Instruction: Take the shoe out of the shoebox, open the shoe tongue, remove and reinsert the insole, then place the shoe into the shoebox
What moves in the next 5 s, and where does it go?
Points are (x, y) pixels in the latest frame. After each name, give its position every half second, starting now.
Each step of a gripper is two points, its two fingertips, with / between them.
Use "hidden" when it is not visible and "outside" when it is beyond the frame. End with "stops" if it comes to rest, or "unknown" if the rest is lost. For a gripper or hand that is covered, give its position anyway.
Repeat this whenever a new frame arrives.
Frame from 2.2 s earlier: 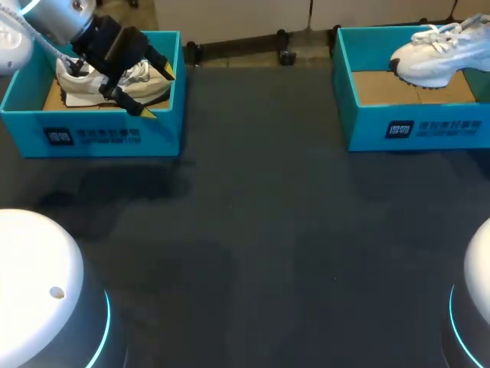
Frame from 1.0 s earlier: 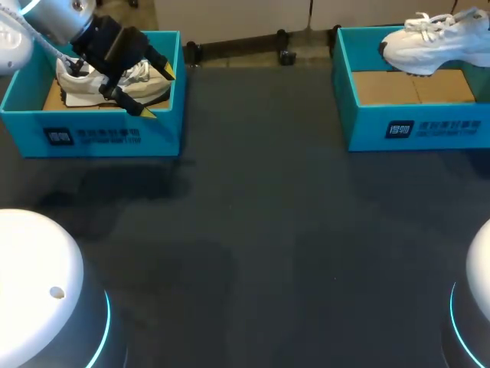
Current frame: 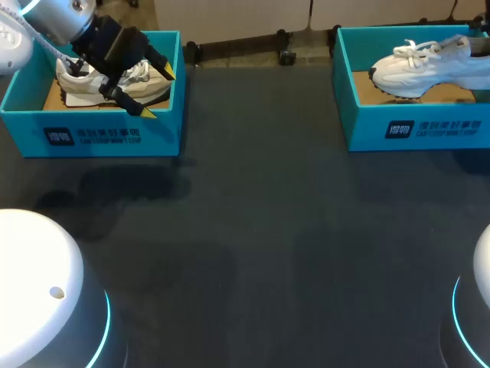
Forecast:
white sneaker: (434, 70) (432, 79) (431, 89) (429, 99) (429, 105) stops
robot's right gripper: outside outside outside outside outside outside (485, 103)/outside (480, 92)/outside (469, 83)/outside (447, 85)/(487, 79) (438, 81)/(480, 76)

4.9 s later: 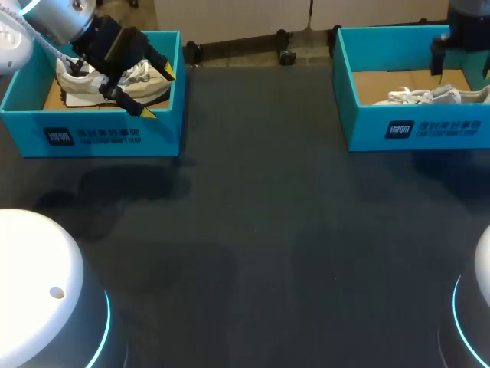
robot's left gripper: (171, 81)/(154, 116) (171, 81)/(154, 116) (162, 65)/(152, 100) (152, 63)/(141, 97) (131, 52)/(106, 83) (125, 65)/(89, 82) (127, 72)/(88, 75) (111, 65)/(72, 65) (85, 63)/(48, 63) (73, 56)/(36, 56) (73, 57)/(41, 57)

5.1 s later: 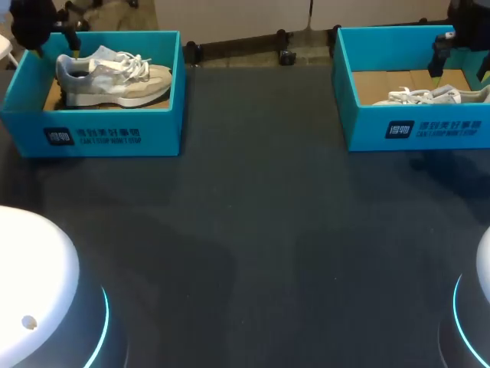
beige and white sneaker: (113, 80) (113, 80) (113, 80) (113, 80) (109, 79) (106, 78) (102, 75) (100, 64) (95, 46) (85, 25) (80, 15)
robot's left gripper: (75, 56)/(43, 55) (82, 61)/(50, 60) (80, 68)/(54, 68) (74, 73)/(56, 72) (71, 77)/(53, 76) (68, 81)/(54, 80) (62, 79)/(58, 79) (57, 67)/(52, 67) (48, 50)/(42, 50) (28, 29)/(22, 29) (22, 21)/(16, 20)

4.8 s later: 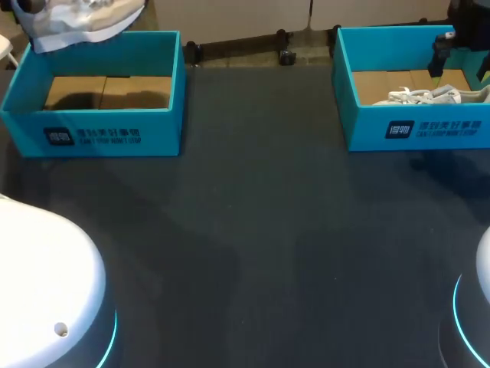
beige and white sneaker: (80, 15) (80, 15) (99, 22) (119, 29) (143, 40) (171, 64) (202, 96) (232, 124) (251, 148) (270, 184) (273, 205)
robot's left gripper: (22, 20)/(16, 20) (22, 21)/(16, 20) (36, 18)/(30, 17) (51, 26)/(45, 26) (76, 40)/(70, 39) (100, 66)/(93, 65) (130, 100)/(123, 99) (156, 127)/(149, 126) (174, 151)/(167, 151) (193, 185)/(186, 184) (204, 207)/(198, 207)

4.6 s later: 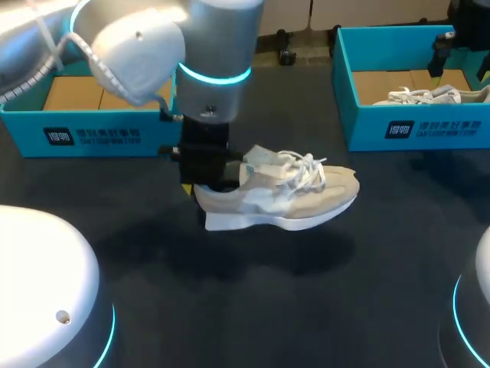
beige and white sneaker: (274, 192) (273, 208) (273, 221) (273, 228) stops
robot's left gripper: (197, 191)/(191, 191) (205, 211)/(198, 211) (203, 224)/(197, 224) (208, 228)/(194, 227) (228, 224)/(188, 223) (224, 204)/(181, 209) (202, 188)/(158, 197) (199, 188)/(156, 201) (188, 169)/(152, 195) (190, 176)/(165, 209) (189, 194)/(175, 228)

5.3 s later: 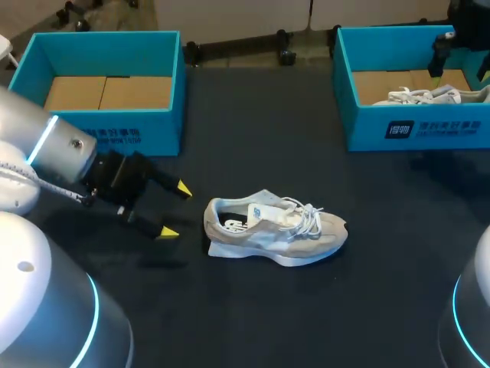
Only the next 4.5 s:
robot's left gripper: (188, 199)/(177, 234) (188, 198)/(178, 233) (182, 203)/(180, 235) (179, 212)/(175, 244) (177, 213)/(171, 246) (184, 212)/(179, 244) (205, 211)/(200, 244) (217, 214)/(213, 246) (228, 211)/(224, 243) (235, 215)/(230, 246)

